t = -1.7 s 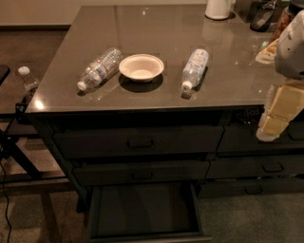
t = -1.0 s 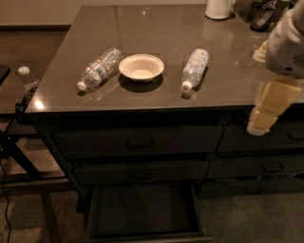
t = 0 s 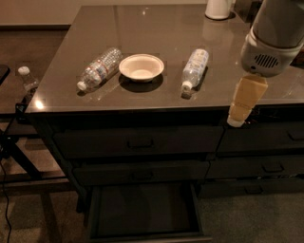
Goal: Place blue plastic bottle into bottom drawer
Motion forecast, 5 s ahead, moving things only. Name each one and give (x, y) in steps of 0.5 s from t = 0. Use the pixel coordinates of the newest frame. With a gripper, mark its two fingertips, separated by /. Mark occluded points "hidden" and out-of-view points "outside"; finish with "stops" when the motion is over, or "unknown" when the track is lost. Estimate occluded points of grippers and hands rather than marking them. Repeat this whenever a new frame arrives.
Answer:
robot gripper with yellow fingers: (234, 124)/(247, 59) (226, 111)/(246, 55) (217, 97)/(244, 51) (206, 88)/(243, 52) (192, 85)/(238, 57) (186, 80)/(233, 59) (181, 77)/(228, 59) (175, 73)/(223, 57) (172, 71)/(220, 56) (171, 70)/(219, 56) (169, 70)/(216, 56)

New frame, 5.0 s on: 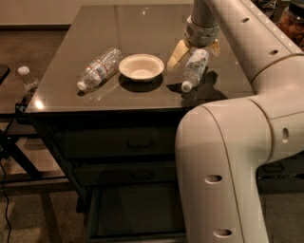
blue-labeled plastic bottle: (195, 69) (195, 69) (195, 69) (196, 70) (197, 72) (197, 73) (196, 72) (198, 70) (204, 67) (208, 65) (212, 71)
robot gripper with yellow fingers: (169, 70)/(216, 56) (169, 72)/(215, 57) (171, 74)/(217, 59) (179, 74)/(211, 61) (183, 75)/(207, 63) (184, 75)/(205, 64) (182, 74)/(204, 63) (183, 71)/(205, 61) (189, 67)/(211, 57) (193, 65)/(215, 55) (196, 71)/(219, 61)

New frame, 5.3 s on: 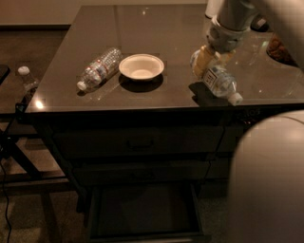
blue-labeled plastic bottle: (216, 77) (221, 89) (220, 92) (227, 109) (230, 131) (230, 140) (229, 156) (226, 164) (224, 172) (221, 180) (219, 184)
robot gripper with yellow fingers: (199, 77)/(222, 66) (203, 89)/(227, 77) (201, 91)/(226, 79) (207, 107)/(231, 95) (209, 128)/(235, 114) (210, 137)/(236, 124) (211, 151)/(236, 140) (209, 159)/(233, 149) (208, 166)/(231, 159) (206, 173)/(229, 168) (206, 177)/(228, 174)

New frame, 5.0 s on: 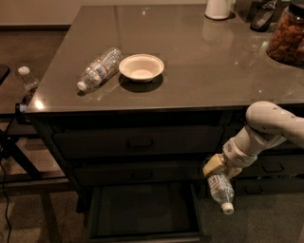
blue-labeled plastic bottle: (219, 184) (215, 193) (211, 203) (209, 206) (207, 210) (207, 210) (205, 210) (199, 212) (195, 212) (190, 213) (180, 215)
robot gripper with yellow fingers: (206, 177)/(228, 174) (203, 185)/(224, 186) (202, 192)/(220, 199) (201, 194)/(219, 203) (201, 198)/(217, 212) (202, 198)/(217, 214) (200, 198)/(215, 216) (197, 201)/(208, 219) (195, 201)/(205, 220) (190, 203)/(198, 221) (181, 205)/(188, 223)

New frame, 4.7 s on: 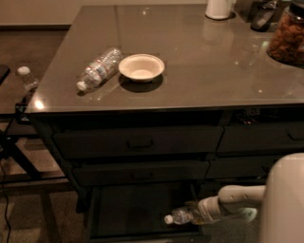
blue-labeled plastic bottle: (185, 215) (178, 215) (172, 214) (167, 212) (165, 212) (163, 212) (159, 212) (155, 211) stops
robot gripper with yellow fingers: (186, 204)/(193, 222) (179, 205)/(186, 223) (174, 204)/(179, 223) (170, 203)/(174, 221) (168, 203)/(172, 221) (166, 203)/(170, 222) (163, 203)/(166, 221) (159, 203)/(162, 221) (157, 203)/(160, 221) stops

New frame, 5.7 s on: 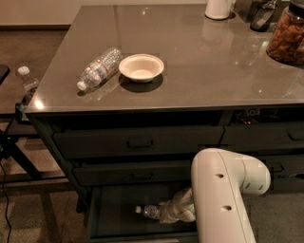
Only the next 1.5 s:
robot gripper with yellow fingers: (160, 204)/(161, 222) (160, 204)/(161, 222) (160, 204)/(161, 223) (161, 197)/(164, 230)

